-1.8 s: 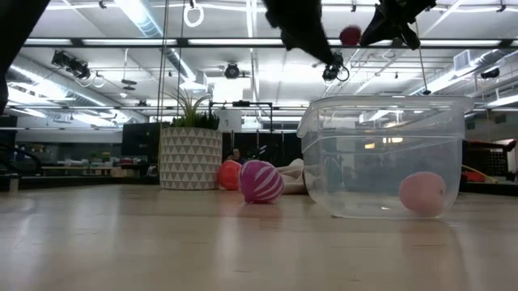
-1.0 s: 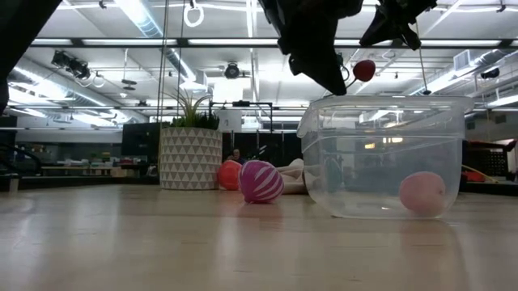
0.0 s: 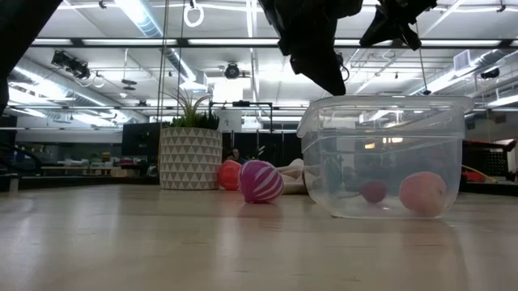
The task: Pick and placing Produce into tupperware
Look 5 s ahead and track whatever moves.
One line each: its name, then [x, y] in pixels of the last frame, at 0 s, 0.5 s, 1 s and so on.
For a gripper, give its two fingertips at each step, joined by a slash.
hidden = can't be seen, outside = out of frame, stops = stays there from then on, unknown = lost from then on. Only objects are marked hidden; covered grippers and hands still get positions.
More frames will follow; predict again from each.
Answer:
dark red cherry: [373, 192] [336, 194] stops
robot's left gripper: [340, 94]/[340, 92] [328, 68]/[331, 65] outside outside outside outside outside outside outside stops
robot's right gripper: [358, 43]/[360, 45] [359, 44]/[361, 46] [362, 47]/[363, 49] [363, 49]/[365, 51] [366, 51]/[368, 54] [370, 60]/[372, 62] [338, 97]/[340, 99] [326, 112]/[331, 118] [309, 128]/[327, 143] [307, 149]/[334, 162] [307, 150]/[334, 163]

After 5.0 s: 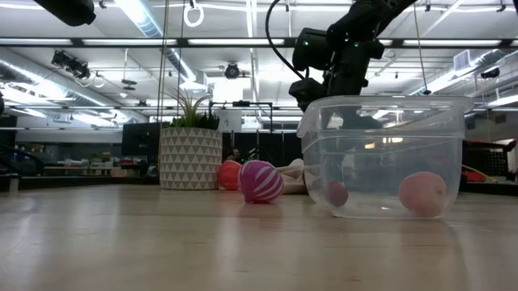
green toy watermelon: [339, 175] [339, 175] [339, 175] [339, 175] [335, 171] [297, 112] [319, 95] [340, 100] [358, 152] [367, 173] [370, 173]
robot's right gripper: [307, 150]/[334, 163] [305, 159]/[336, 172] [306, 168]/[338, 179] [308, 173]/[337, 183] [305, 165]/[333, 176] [277, 100]/[298, 119] [324, 86]/[332, 107] [342, 85]/[345, 106] [366, 105]/[366, 126] [346, 90]/[345, 113] [279, 73]/[289, 89]

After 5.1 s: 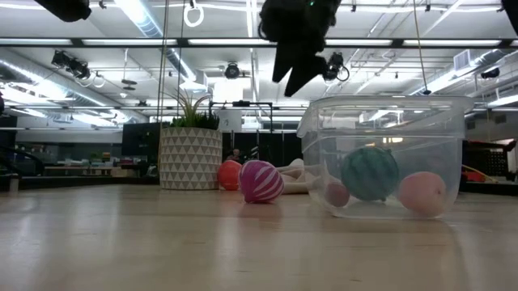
robot's right gripper: [274, 82]/[286, 96] [272, 138]/[275, 146] [263, 160]/[265, 162] [257, 171]/[261, 174] [252, 174]/[257, 177] [251, 178]/[260, 182] [249, 187]/[258, 191] [252, 188]/[257, 190] [256, 189]/[259, 191] [258, 165]/[262, 170] [264, 171]/[273, 175]

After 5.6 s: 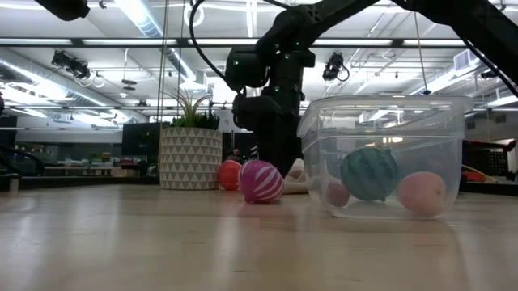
small dark berry: hidden hidden hidden hidden hidden hidden [268, 152] [290, 119] [293, 111] [314, 67] [343, 56]
robot's right gripper: [265, 173]/[279, 179] [258, 175]/[275, 183] [261, 184]/[276, 191] [264, 186]/[273, 190] [265, 186]/[271, 189] [268, 182]/[275, 185] [258, 137]/[263, 142] [299, 113]/[302, 119] [296, 109]/[299, 116] [308, 60]/[311, 69] [341, 43]/[343, 53]

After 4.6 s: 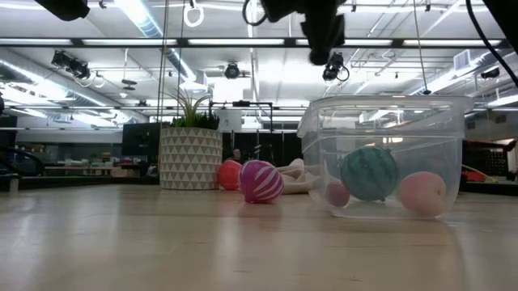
small dark berry: [319, 57] [350, 56] [344, 83] hidden hidden hidden hidden hidden hidden hidden hidden
robot's right gripper: [320, 51]/[322, 61] [350, 51]/[351, 61] [351, 91]/[353, 100] [336, 94]/[341, 107] [272, 53]/[279, 73] [249, 50]/[256, 76] [229, 91]/[233, 109] [240, 110]/[235, 123] [252, 158]/[249, 165] [259, 180]/[254, 184] [258, 179]/[254, 183]

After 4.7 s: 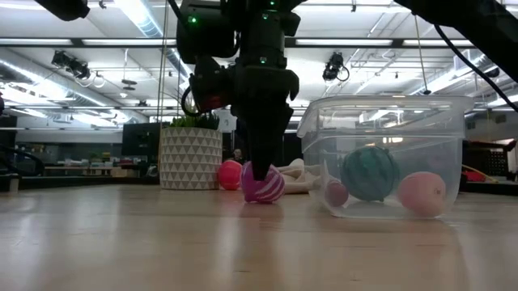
purple striped onion: [262, 182] [261, 171] [262, 126] [293, 96] [303, 73] [342, 66] [362, 85] [370, 121] [379, 157] [360, 178] [356, 181]
pink peach: [422, 193] [422, 193] [423, 193] [423, 194] [423, 194] [423, 194] [424, 194] [426, 194] [427, 193] [415, 194] [412, 195]
robot's right gripper: [259, 180]/[255, 184] [259, 175]/[256, 179] [263, 111]/[260, 123] [291, 92]/[288, 110] [292, 51]/[293, 79] [335, 49]/[333, 76] [365, 82]/[367, 105] [380, 80]/[378, 111] [382, 76]/[379, 112] stops

